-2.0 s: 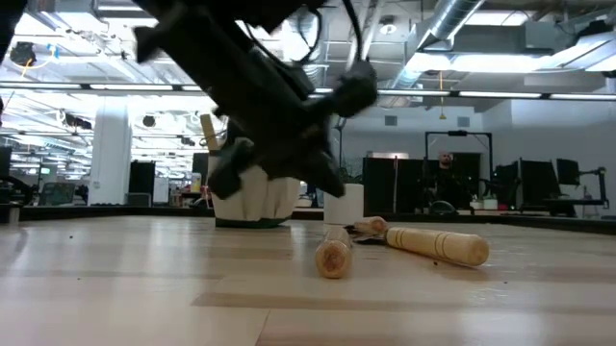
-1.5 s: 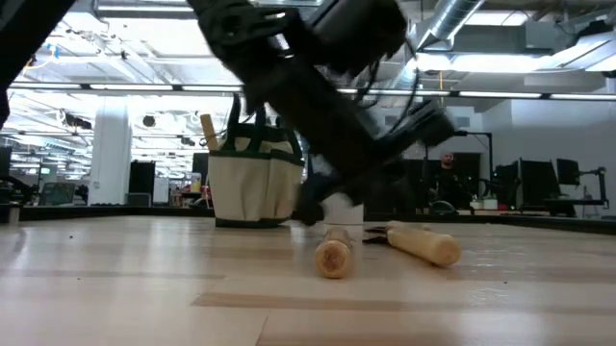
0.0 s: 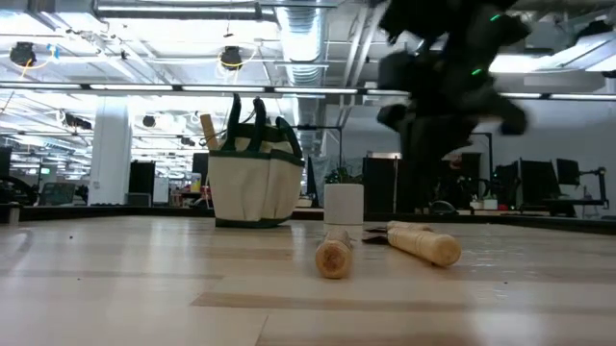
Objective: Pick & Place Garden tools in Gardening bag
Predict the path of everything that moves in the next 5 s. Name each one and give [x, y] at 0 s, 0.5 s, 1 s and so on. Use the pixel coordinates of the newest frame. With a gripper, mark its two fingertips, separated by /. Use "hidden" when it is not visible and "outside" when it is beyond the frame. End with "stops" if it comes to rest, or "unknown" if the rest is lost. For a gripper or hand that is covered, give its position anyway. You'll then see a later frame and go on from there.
wooden-handled garden trowel: [398, 230] [398, 230] [396, 230] [395, 230] [397, 230] [499, 240] [590, 243] [606, 243] [607, 243] [587, 225] [439, 112]
robot's right gripper: [403, 189]/[403, 189] [374, 218]/[374, 218] [399, 227]/[399, 227] [340, 198]/[340, 198] [361, 233]/[361, 233] [441, 238]/[441, 238] [478, 134]/[476, 135] [579, 180]/[531, 182] [586, 234]/[538, 229] [557, 258]/[545, 256] [374, 53]/[375, 57]

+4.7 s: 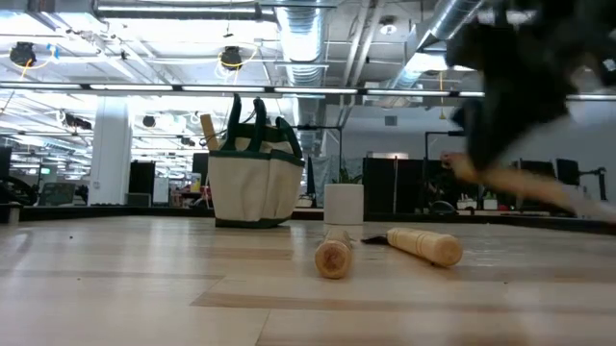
wooden-handled garden trowel: [544, 189] [369, 61] [322, 108] [295, 94] [299, 90] [298, 105] [297, 120] [295, 132] [293, 131] [288, 148] [288, 148]
robot's right gripper: [476, 184]/[470, 184] [346, 33]/[347, 37] [312, 63]/[312, 66] [281, 52]/[281, 55] [296, 43]/[296, 46] [284, 52]/[284, 54] [280, 72]/[280, 74] [283, 78]/[283, 81] [281, 89]/[281, 91] [277, 109]/[277, 111] [278, 105]/[278, 110]

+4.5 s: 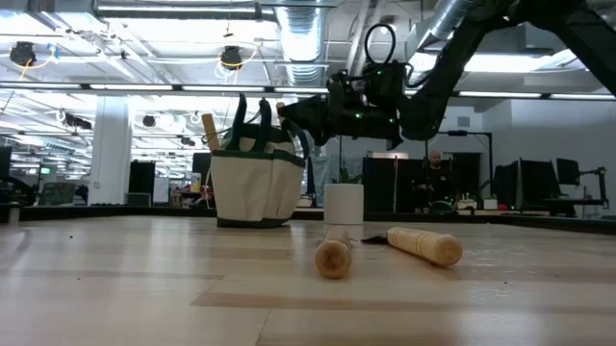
wooden-handled garden trowel: [413, 245] [413, 245] [413, 245] [413, 245] [413, 245] [413, 245] [408, 198] [400, 119] [369, 54] [318, 50] [297, 93]
robot's right gripper: [277, 109]/[277, 111] [278, 105]/[278, 110] [290, 82]/[289, 92] [377, 46]/[367, 62] [456, 51]/[411, 64] [470, 203]/[404, 194] [460, 273]/[397, 259] [439, 243]/[423, 242] outside outside [287, 50]/[289, 54]

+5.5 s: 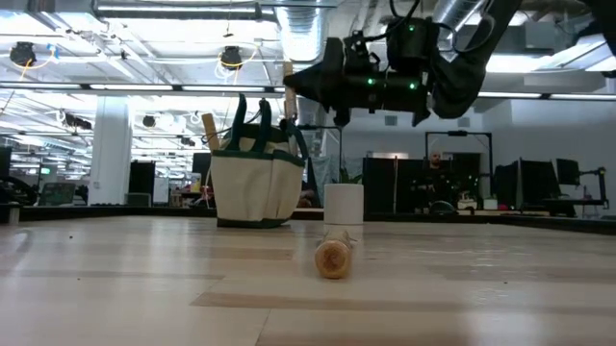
wooden-handled garden trowel: [292, 125] [288, 130] [297, 160] [297, 160] [297, 160] [297, 160] [297, 160] hidden [297, 160] stops
wooden-handled hand rake: [335, 252] [335, 252] [335, 252] [335, 252] [335, 252] [335, 252] [335, 252] [332, 252] [395, 249] [356, 73] [341, 90]
robot's right gripper: [284, 81]/[286, 84] [278, 94]/[280, 97] [275, 89]/[282, 101] [319, 21]/[324, 37] [417, 60]/[429, 85] [399, 170]/[433, 192] [314, 201]/[363, 220] [313, 246]/[363, 255] [353, 252]/[360, 253] [326, 76]/[330, 79] [331, 15]/[332, 17]

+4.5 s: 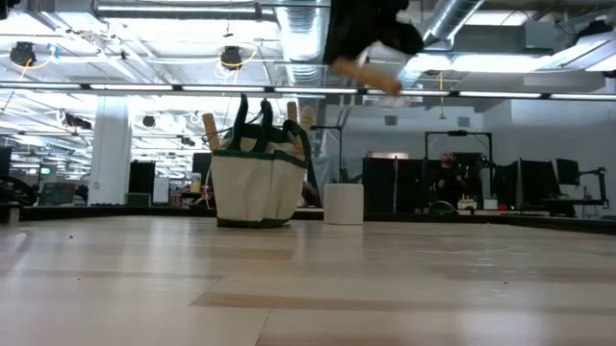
wooden-handled hand rake: [356, 73] [341, 90] [326, 107] [300, 126] [292, 138] hidden hidden hidden hidden hidden hidden
robot's left gripper: outside outside outside outside outside outside outside [255, 43]/[255, 43] [220, 99]/[220, 99] [217, 133]/[217, 133] [221, 135]/[221, 135]
robot's right gripper: [326, 76]/[330, 79] [331, 15]/[332, 17] [334, 52]/[334, 54] [302, 80]/[301, 82] [291, 93]/[290, 95] [285, 107]/[285, 110] [274, 113]/[274, 115] [275, 113]/[276, 115] [276, 114]/[277, 116] [274, 131]/[275, 133] [274, 136]/[276, 138]

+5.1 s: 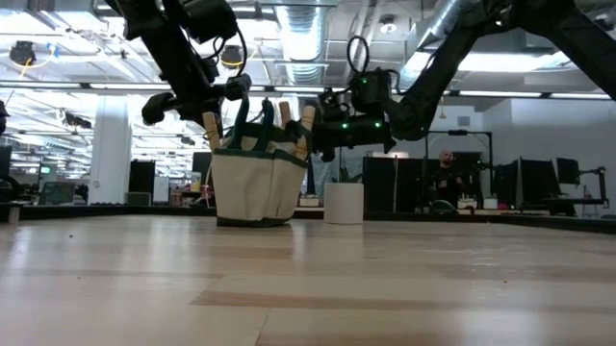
robot's left gripper: [221, 135]/[221, 135] [224, 135]/[224, 134] [230, 137]/[230, 137] [230, 137]/[231, 137] [228, 111]/[228, 111] [216, 72]/[216, 72] outside [152, 22]/[152, 22] [149, 49]/[149, 49] [166, 77]/[166, 77] [168, 79]/[168, 79]
robot's right gripper: [276, 135]/[278, 136] [272, 134]/[273, 135] [265, 144]/[267, 145] [272, 155]/[273, 156] [265, 157]/[272, 162] [284, 106]/[290, 112] outside [457, 19]/[457, 23] [471, 53]/[471, 54] [474, 66]/[474, 66] [473, 83]/[473, 83]

